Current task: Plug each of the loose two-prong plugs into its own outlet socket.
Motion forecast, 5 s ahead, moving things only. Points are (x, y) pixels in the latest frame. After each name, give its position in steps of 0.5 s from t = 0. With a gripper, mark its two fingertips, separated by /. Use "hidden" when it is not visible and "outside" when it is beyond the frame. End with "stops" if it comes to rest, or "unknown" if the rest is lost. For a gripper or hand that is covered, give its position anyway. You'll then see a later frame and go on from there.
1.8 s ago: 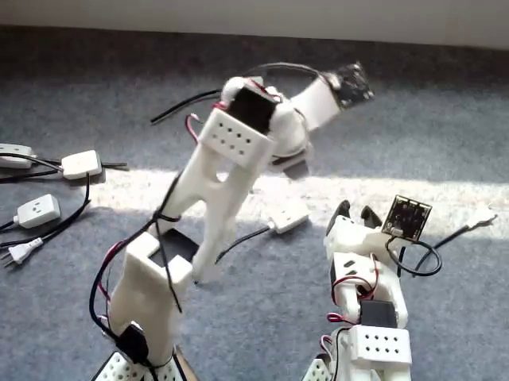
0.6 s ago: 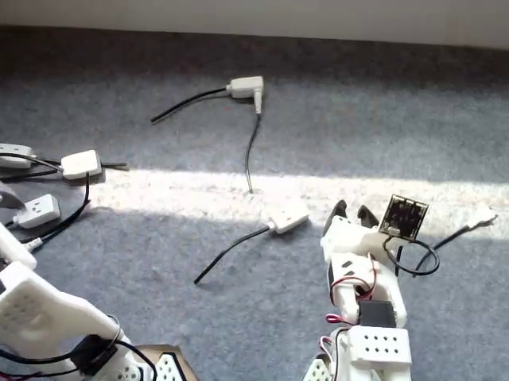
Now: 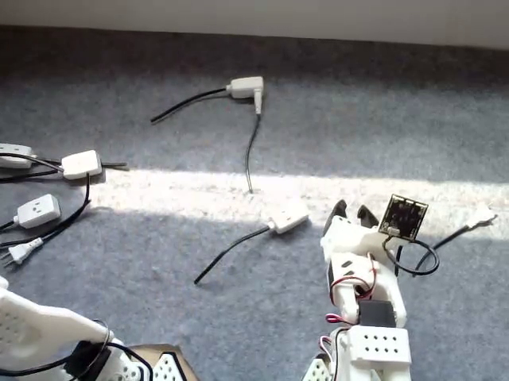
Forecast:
white two-prong plug with black cord: (24, 250) (24, 250) (24, 249) (26, 245) (42, 242) (54, 242) (55, 247) (51, 253) stops
white two-prong plug with black cord: (40, 235) (40, 235) (41, 234) (47, 232) (64, 246) (76, 256) (77, 257) (73, 256) stops
white outlet socket with black cord: (37, 212) (37, 212) (37, 212) (37, 212) (44, 207) (50, 204) stops
left gripper: outside (4, 239)/(24, 233) (7, 243)/(26, 238) (16, 243)/(35, 235) (36, 241)/(53, 234) (49, 242)/(66, 234) (47, 245)/(66, 238) (36, 246)/(53, 238) (27, 247)/(46, 238) (29, 252)/(47, 245) (31, 248)/(47, 241)

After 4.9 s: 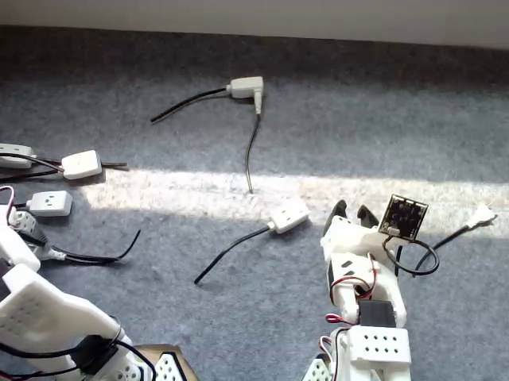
white two-prong plug with black cord: (49, 253) (49, 255) (49, 255) (49, 255) (53, 256) (49, 251) (2, 217) hidden (35, 238) stops
white two-prong plug with black cord: (73, 256) (72, 255) (72, 255) (72, 255) (78, 260) (75, 263) (32, 248) (41, 245) (52, 243) stops
left gripper: (32, 249)/(48, 242) (28, 245)/(45, 236) (29, 246)/(47, 237) (36, 249)/(55, 241) (45, 251)/(61, 244) (42, 247)/(56, 241) (0, 217)/(10, 210) (12, 243)/(33, 250) (24, 242)/(45, 248) (19, 240)/(41, 247) (19, 239)/(42, 246)

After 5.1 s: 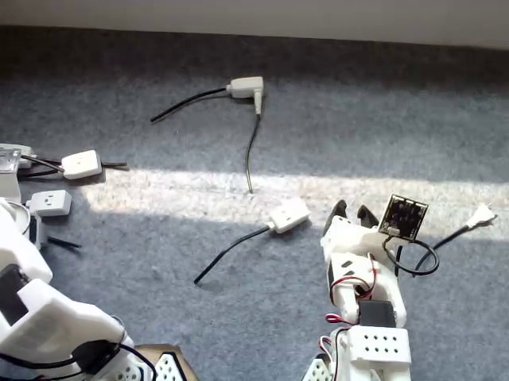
white two-prong plug with black cord: (34, 236) (32, 217) hidden (24, 213) (24, 214) (25, 215) (28, 216) hidden hidden (205, 197) (253, 205)
white two-prong plug with black cord: (51, 240) (49, 222) (62, 223) (41, 220) (41, 220) (42, 221) (45, 221) (30, 216) hidden (10, 202) (10, 202)
white outlet socket with black cord: (49, 203) (53, 190) hidden (53, 190) (53, 190) (53, 189) (54, 189) (54, 189) hidden (54, 189) (54, 189)
left gripper: (20, 239)/(42, 245) (24, 214)/(46, 217) (42, 209)/(64, 211) (17, 206)/(38, 208) (14, 211)/(36, 214) (18, 213)/(38, 215) (28, 214)/(42, 217) (18, 203)/(30, 207) (87, 190)/(100, 197) (199, 192)/(213, 198) (248, 198)/(264, 205)
right gripper: (343, 201)/(363, 206) (337, 200)/(357, 205) (335, 200)/(355, 204) (335, 200)/(355, 204) (335, 200)/(355, 204) (335, 200)/(355, 204) (335, 200)/(355, 204) (335, 200)/(355, 204) (336, 201)/(356, 204) (338, 201)/(359, 204) (323, 198)/(339, 200)

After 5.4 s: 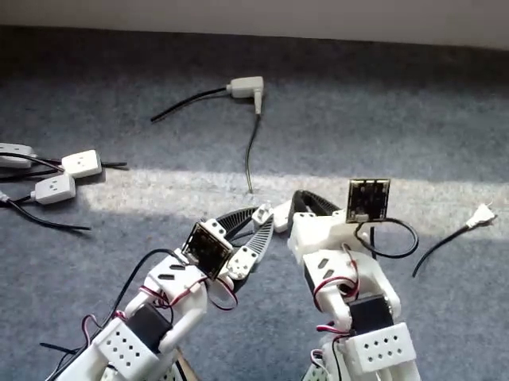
right gripper: (297, 191)/(304, 191) (259, 213)/(265, 209) (256, 213)/(261, 210) (266, 202)/(271, 200) (271, 196)/(276, 195) (271, 194)/(276, 192) (282, 189)/(286, 188) (278, 183)/(283, 182) (273, 181)/(278, 179) (271, 178)/(275, 177) (271, 173)/(276, 172)

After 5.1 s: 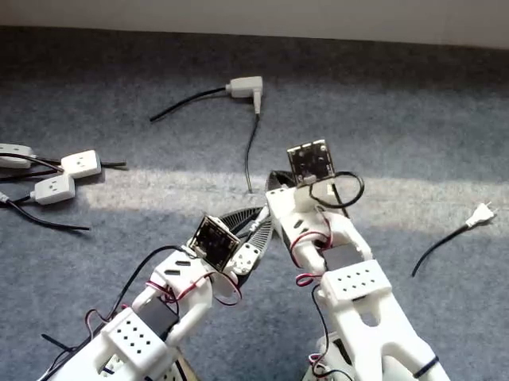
white two-prong plug with black cord: (262, 216) (262, 223) (266, 225) (258, 214) (243, 200) (239, 198) (235, 187) (236, 155) hidden hidden hidden
left gripper: (262, 207)/(273, 214) (262, 211)/(272, 219) (266, 214)/(276, 222) (259, 206)/(271, 212) (243, 191)/(255, 196) (238, 188)/(251, 194) (235, 177)/(248, 182) (239, 148)/(251, 152) (246, 172)/(258, 175) (249, 184)/(262, 187) (260, 204)/(272, 207)
right gripper: (271, 172)/(276, 171) (259, 170)/(264, 168) (266, 170)/(270, 168) (278, 168)/(282, 167) (307, 193)/(314, 192) (342, 193)/(348, 192) (335, 227)/(341, 225) (343, 224)/(349, 224) (349, 223)/(354, 222) stops

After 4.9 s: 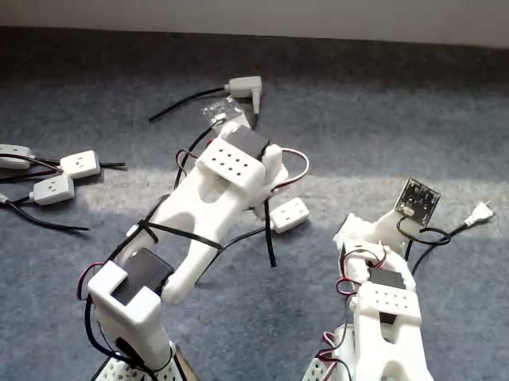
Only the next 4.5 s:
white outlet socket with black cord: (287, 217) (287, 217) (288, 215) (284, 217) (267, 217) (257, 219) (241, 222) (235, 222) stops
left gripper: (254, 206)/(267, 210) (280, 194)/(293, 198) (288, 200)/(301, 203) (289, 205)/(302, 208) (272, 204)/(285, 207) (263, 207)/(276, 210) (248, 210)/(261, 213) (237, 206)/(256, 211) (220, 178)/(251, 188) (197, 117)/(232, 108)

